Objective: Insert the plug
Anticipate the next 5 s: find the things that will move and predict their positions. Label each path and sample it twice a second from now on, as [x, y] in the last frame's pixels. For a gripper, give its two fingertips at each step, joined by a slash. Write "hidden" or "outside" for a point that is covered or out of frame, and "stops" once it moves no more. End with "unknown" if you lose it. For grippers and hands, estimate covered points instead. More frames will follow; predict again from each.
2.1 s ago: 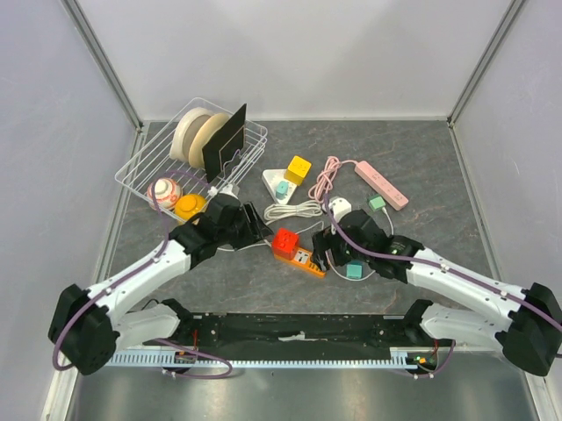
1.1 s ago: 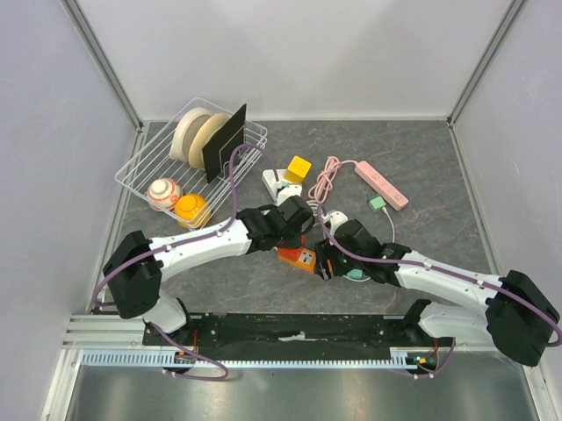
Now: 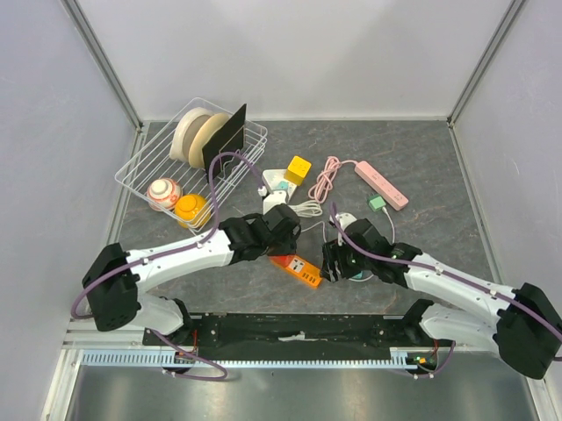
orange power strip: [296, 268] [281, 266] [255, 262] [246, 261] stops
red cube adapter: [282, 251] [268, 245] [247, 237] [240, 234] stops
pink power strip: [381, 184] [381, 184] [381, 184] hidden [381, 184] [384, 177] [374, 175] [342, 213] [321, 257] [308, 265] [301, 264]
green plug with white cable: [377, 203] hidden hidden hidden [377, 203] [370, 206] [361, 210] hidden [361, 210] stops
robot's left gripper: [283, 245]/[295, 245] [251, 231]/[267, 227] [230, 227]/[248, 222] [220, 218]/[243, 218] [217, 217]/[240, 218] [214, 217]/[237, 217] [214, 217]/[237, 217] [217, 219]/[239, 219] [219, 221]/[241, 222] [220, 222]/[242, 222] [226, 224]/[247, 225]
robot's right gripper: [320, 274]/[337, 267] [307, 292]/[322, 284] [269, 246]/[285, 236] [365, 176]/[392, 176] [373, 184]/[397, 181] [376, 185]/[385, 183] [374, 154]/[386, 151] [329, 222]/[343, 219] [311, 254]/[325, 252] [297, 262]/[319, 258] [335, 258]/[358, 258]

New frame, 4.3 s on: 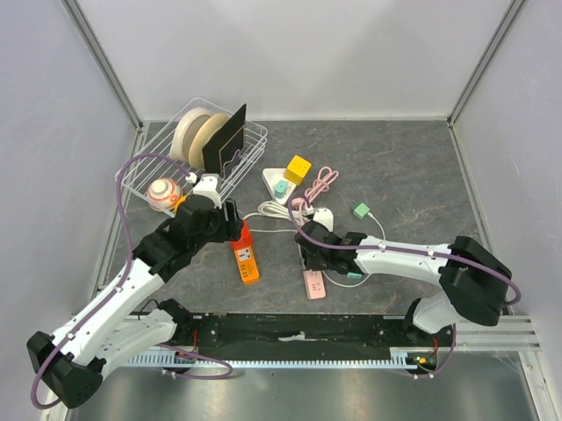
teal plug adapter: [354, 270] [354, 270] [354, 270] hidden hidden [308, 245] [305, 246] [302, 242] [298, 229] [296, 219] [296, 217]
robot's left gripper: [220, 221]/[242, 222] [221, 222]/[243, 223] [240, 231]/[259, 232] [250, 233]/[269, 232] [268, 236]/[284, 234] [287, 236]/[303, 232] [303, 242]/[310, 240] [302, 236]/[307, 235] [291, 225]/[293, 222] [292, 215]/[293, 212] [293, 213]/[293, 210]
robot's right gripper: [303, 262]/[317, 260] [318, 251]/[341, 250] [343, 266]/[364, 268] [347, 270]/[360, 271] [329, 256]/[341, 253] [305, 252]/[314, 243] [303, 251]/[311, 241] [295, 249]/[314, 232] [294, 232]/[309, 229] [293, 223]/[298, 223] [293, 220]/[294, 220]

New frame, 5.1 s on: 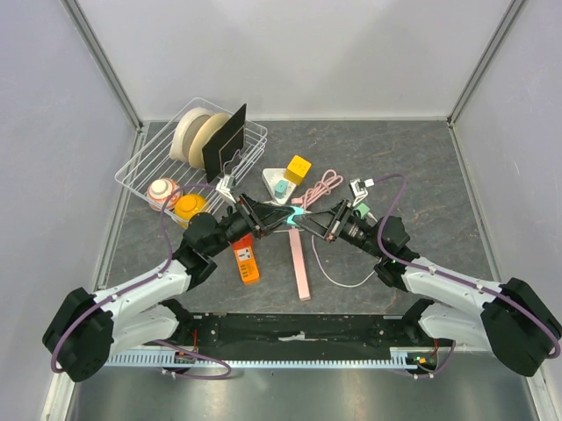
pink power strip: [301, 264] [301, 264] [301, 264] [302, 264] [301, 249] [306, 251] [309, 256] [310, 258] [310, 259] [316, 260] [328, 264]
teal plug adapter: [296, 216] [328, 209] [352, 214] [360, 215] [366, 215] [370, 213] [371, 210] [357, 216] [340, 227] [334, 237] [338, 243]
robot's left gripper: [293, 212]/[293, 209] [278, 224]/[291, 216] [281, 281]/[302, 282] [298, 289]/[312, 291] [289, 269]/[291, 271] [294, 278]/[301, 289] [298, 282]/[308, 296] [307, 282]/[320, 293] [293, 265]/[307, 270] [296, 282]/[306, 283] [313, 284]/[321, 284]
robot's right gripper: [294, 220]/[294, 220] [324, 212]/[328, 212] [355, 219]/[361, 219] [359, 220]/[365, 220] [364, 219]/[371, 219] [375, 220]/[382, 220] [372, 216]/[379, 215] [357, 222]/[364, 221] [339, 230]/[345, 230] [331, 247]/[337, 246] [337, 244]/[344, 243]

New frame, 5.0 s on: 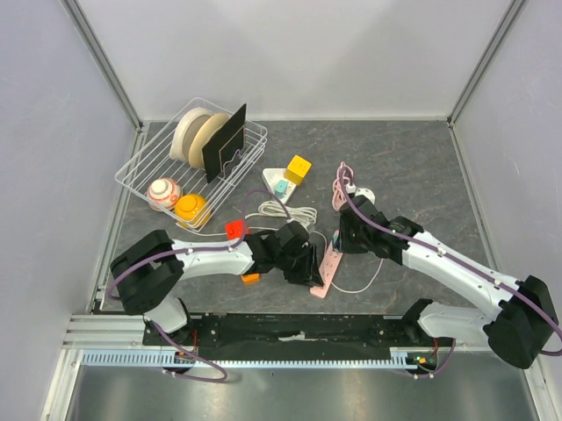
robot's left gripper: [314, 284]/[322, 284] [287, 255]/[305, 254] [229, 216]/[259, 220] [217, 221]/[248, 226] [214, 221]/[245, 225] [211, 221]/[242, 224] [209, 221]/[240, 224] [209, 221]/[239, 223] [211, 221]/[240, 223] [238, 232]/[265, 238] [285, 258]/[310, 274]
robot's right gripper: [339, 245]/[345, 244] [337, 250]/[345, 251] [330, 250]/[337, 251] [332, 250]/[339, 252] [332, 251]/[339, 253] [333, 249]/[340, 251] [333, 253]/[340, 255] [331, 253]/[339, 255] [318, 230]/[346, 233] [363, 201]/[391, 204] [359, 211]/[380, 209]

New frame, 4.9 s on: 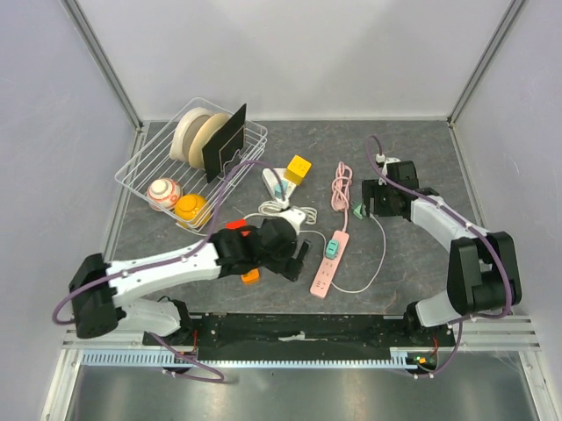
pink power strip: [329, 264] [329, 264] [329, 263] [316, 244] [310, 212] [327, 200] [335, 209] [332, 224] stops
teal plug adapter: [332, 249] hidden [332, 249] hidden hidden hidden hidden hidden [335, 210] [335, 210] hidden
green plug with white cable: [361, 210] [361, 210] [362, 209] hidden hidden [401, 198] [399, 197] [374, 196] [340, 206] [325, 213] [323, 213]
robot's left gripper: [276, 253]/[301, 267] [304, 267]/[328, 285] [312, 278]/[329, 291] [306, 269]/[316, 277] [291, 218]/[304, 221] [324, 207]/[337, 210] [323, 225]/[334, 229] [317, 237]/[338, 242] [291, 212]/[313, 208] [308, 214]/[325, 209] [315, 215]/[318, 214]
robot's right gripper: [362, 211]/[386, 210] [355, 213]/[372, 210] [357, 212]/[370, 210] [371, 205]/[384, 204] [418, 184]/[432, 190] [398, 201]/[411, 206] [395, 198]/[407, 203] [373, 199]/[385, 201] [336, 216]/[345, 211] [320, 221]/[328, 213] [316, 222]/[324, 213]

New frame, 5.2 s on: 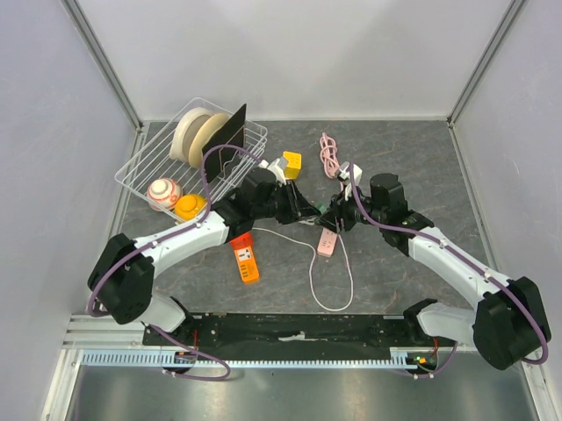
green plug with white cable: [321, 213] [309, 212] [309, 206] [311, 202] [312, 202] [314, 206] [317, 212] [329, 241] stops
robot's left gripper: [314, 215]/[318, 213] [299, 217]/[302, 213] [301, 209]/[302, 205] [306, 207]/[307, 204] [309, 211]/[309, 207] [311, 211]/[311, 207] [298, 232]/[307, 220] [276, 239]/[294, 234] [272, 241]/[291, 238] [278, 232]/[297, 229] [276, 233]/[296, 231]
robot's right gripper: [316, 221]/[324, 212] [314, 203]/[327, 197] [316, 208]/[320, 216] [310, 205]/[313, 212] [315, 200]/[316, 205] [315, 199]/[317, 202] [318, 196]/[324, 198] [327, 236]/[336, 237] [328, 231]/[336, 233] stops

